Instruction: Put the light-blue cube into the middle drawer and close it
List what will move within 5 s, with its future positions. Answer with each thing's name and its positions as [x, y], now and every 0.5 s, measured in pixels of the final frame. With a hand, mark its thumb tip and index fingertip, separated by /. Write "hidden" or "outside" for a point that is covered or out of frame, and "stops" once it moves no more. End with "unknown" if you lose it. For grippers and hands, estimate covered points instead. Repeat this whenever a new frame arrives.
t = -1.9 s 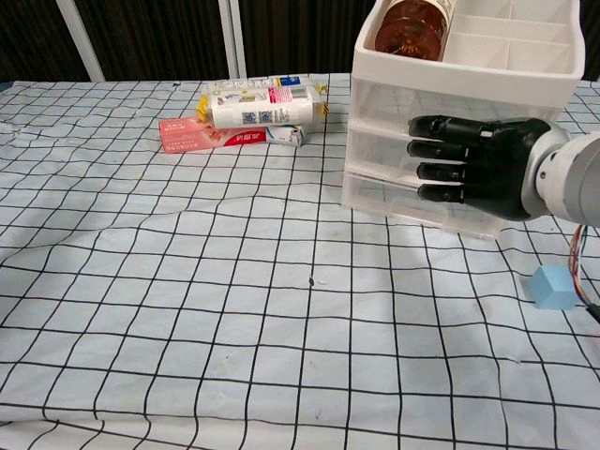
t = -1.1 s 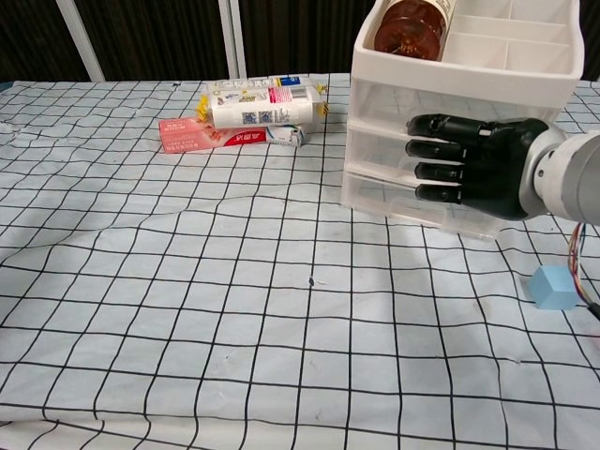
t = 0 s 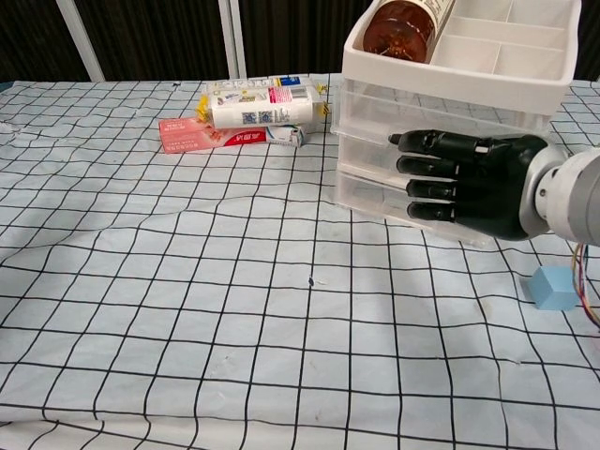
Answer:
clear plastic drawer: [445, 108] [437, 122] [444, 123] [446, 123] [446, 123] [446, 123] [446, 123] [439, 128] [430, 134] [427, 139] [426, 142]
black five-fingered robot hand: [399, 143]/[389, 139] [390, 168]/[378, 157] [393, 184]/[384, 169] [423, 198]/[395, 183] [489, 185]/[442, 175] [547, 162]/[494, 138] [547, 156]/[500, 122] [520, 167]/[474, 140] [497, 176]/[451, 151] [495, 175]/[453, 130] [522, 164]/[472, 102]

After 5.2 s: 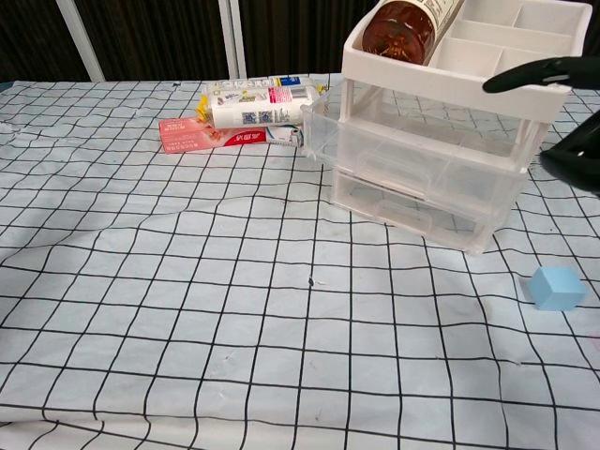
black five-fingered robot hand: [541, 157]/[484, 88] outside outside outside [587, 307]/[560, 250] [570, 303]/[544, 255] [575, 300]/[556, 265] [581, 301]/[570, 269] [588, 298]/[577, 265] outside outside

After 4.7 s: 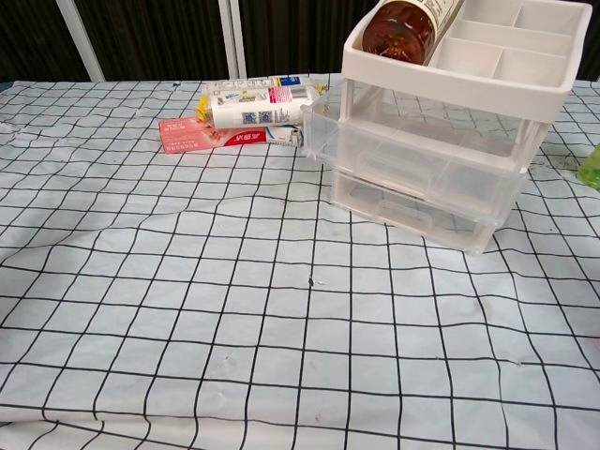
light-blue cube: hidden hidden [543, 68] [514, 79] [481, 154] [474, 160] stops
black five-fingered robot hand: outside outside [566, 87]/[559, 40] [534, 97]/[529, 53] [526, 105]/[506, 67] [531, 98]/[532, 86] [534, 196]/[560, 184] [454, 235]/[492, 230] [386, 256]/[428, 256] [347, 253]/[385, 253] [322, 235]/[359, 236]

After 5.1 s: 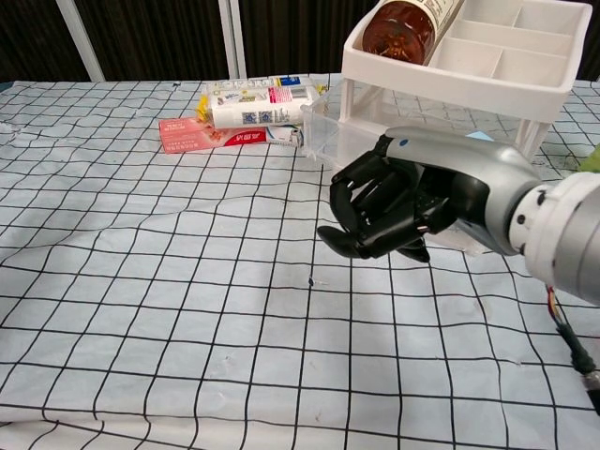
light-blue cube: [474, 160] hidden [491, 148] [494, 138] hidden hidden hidden [504, 112] stops
clear plastic drawer: [426, 142] [427, 141] [438, 132] [442, 123] [448, 111] [453, 103] [459, 100] [466, 100] stops
white plastic drawer organizer: [452, 119] [452, 119] [452, 119] [452, 119] [452, 119] [453, 118] [457, 115] [464, 112] stops
bottle of brown tea: [411, 23] [411, 23] [411, 23] [411, 23] [411, 23] [412, 23] [417, 21] [423, 21] stops
black five-fingered robot hand: [318, 231]/[353, 232] [319, 210]/[348, 209] [334, 194]/[360, 192] [332, 179]/[356, 178] [356, 169]/[379, 166] [374, 164]/[397, 161] [388, 167]/[409, 164] [405, 167]/[426, 163] [415, 168]/[435, 164] [470, 199]/[498, 196] outside

